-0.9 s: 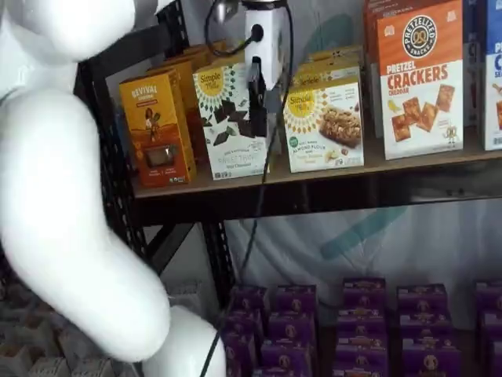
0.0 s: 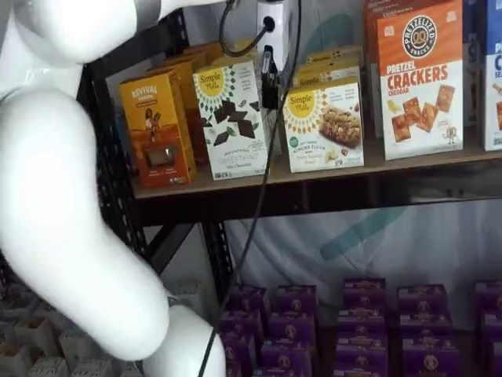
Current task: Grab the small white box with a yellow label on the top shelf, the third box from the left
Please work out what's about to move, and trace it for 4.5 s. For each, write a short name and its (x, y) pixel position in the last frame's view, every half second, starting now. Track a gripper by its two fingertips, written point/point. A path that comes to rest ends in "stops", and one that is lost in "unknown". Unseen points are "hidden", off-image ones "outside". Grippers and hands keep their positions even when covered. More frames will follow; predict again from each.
white and yellow almond flour bar box: (324, 125) (324, 125) (324, 125) (323, 125) (323, 125) (321, 126) (319, 127) (317, 128) (308, 135) (298, 143)
gripper: (269, 107)/(280, 73) (291, 107)/(298, 77) (300, 114)/(306, 89) (303, 122)/(309, 103) (302, 125)/(307, 109) (304, 125)/(308, 111) (304, 124)/(308, 113) (302, 123)/(304, 114) (292, 123)/(296, 115) (282, 126)/(286, 120)

